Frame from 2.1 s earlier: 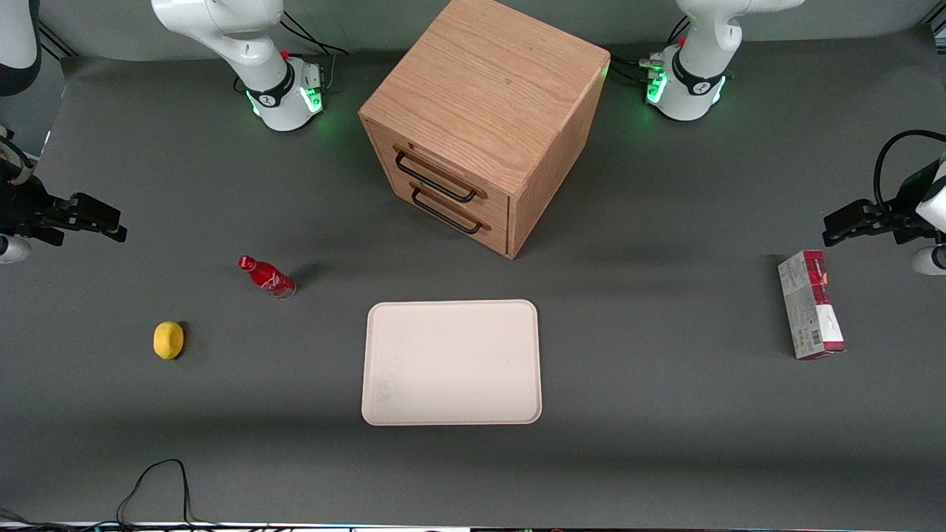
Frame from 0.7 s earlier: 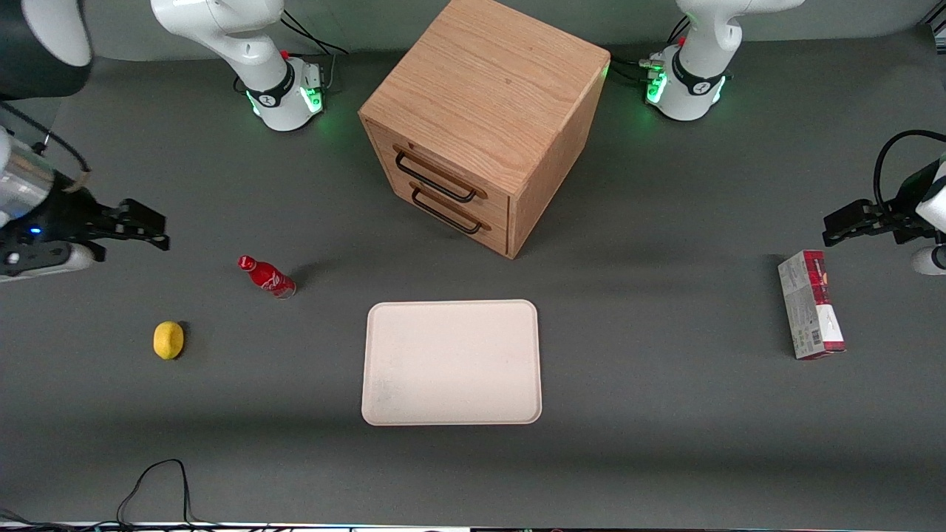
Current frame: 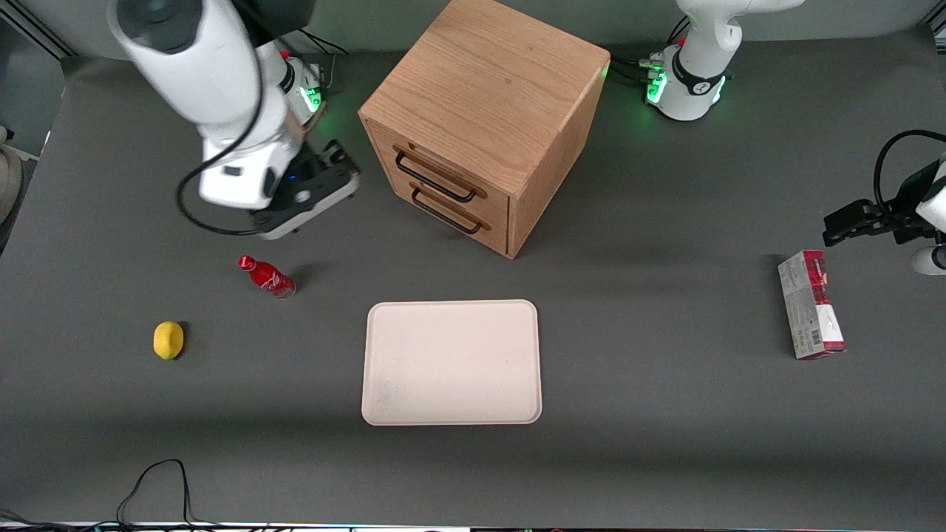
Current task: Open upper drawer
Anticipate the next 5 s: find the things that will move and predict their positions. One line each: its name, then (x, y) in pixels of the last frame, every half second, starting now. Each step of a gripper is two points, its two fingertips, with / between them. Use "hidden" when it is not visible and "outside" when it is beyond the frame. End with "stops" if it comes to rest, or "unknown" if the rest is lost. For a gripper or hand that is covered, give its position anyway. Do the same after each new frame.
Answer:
wooden upper drawer with black handle: (471, 124) (471, 124) (471, 124) (471, 124) (471, 124) (471, 124) (471, 124) (471, 124) (471, 124) (465, 134) (456, 147)
gripper: (299, 226)/(349, 194) (369, 204)/(407, 166) (385, 193)/(418, 151) (387, 211)/(418, 172) (401, 215)/(430, 177) (401, 217)/(430, 181) (402, 218)/(430, 181) (404, 218)/(431, 180) (405, 220)/(431, 184) (407, 223)/(433, 187) (394, 246)/(421, 209)

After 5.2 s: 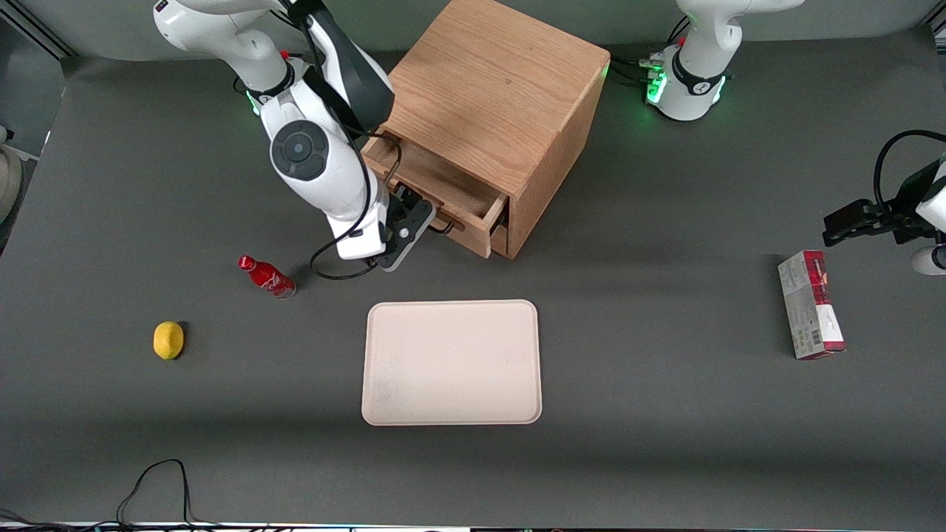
wooden upper drawer with black handle: (454, 151) (444, 165) (431, 185) (420, 202) (411, 216) (406, 222) stops
gripper: (387, 255)/(415, 218) (377, 274)/(406, 238) (362, 293)/(391, 256) (343, 311)/(373, 273) (328, 320)/(359, 283) (320, 329)/(351, 292) (314, 332)/(347, 292) (265, 323)/(305, 284) (154, 290)/(210, 266) (89, 265)/(152, 258) (54, 242)/(114, 238)

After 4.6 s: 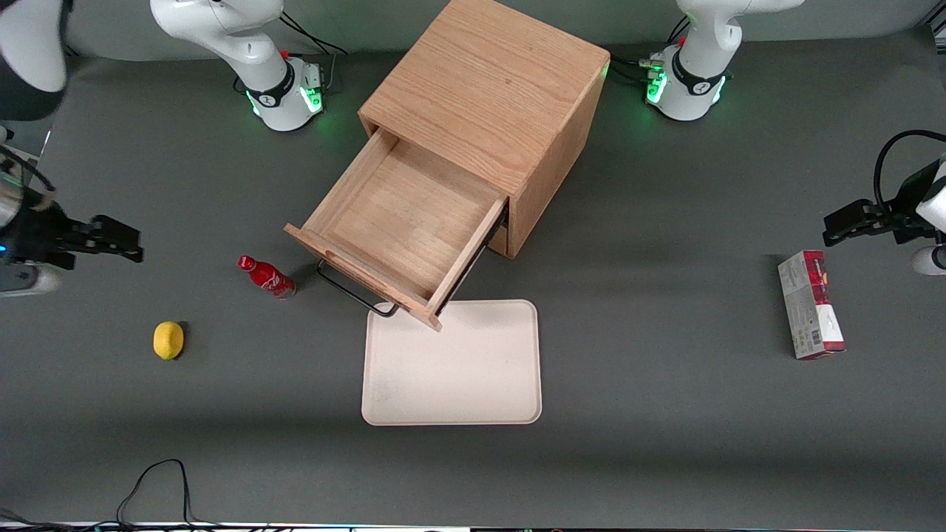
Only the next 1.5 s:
gripper: (78, 264)/(140, 257) (54, 242)/(114, 239) (58, 245)/(117, 242) (59, 247)/(118, 245)

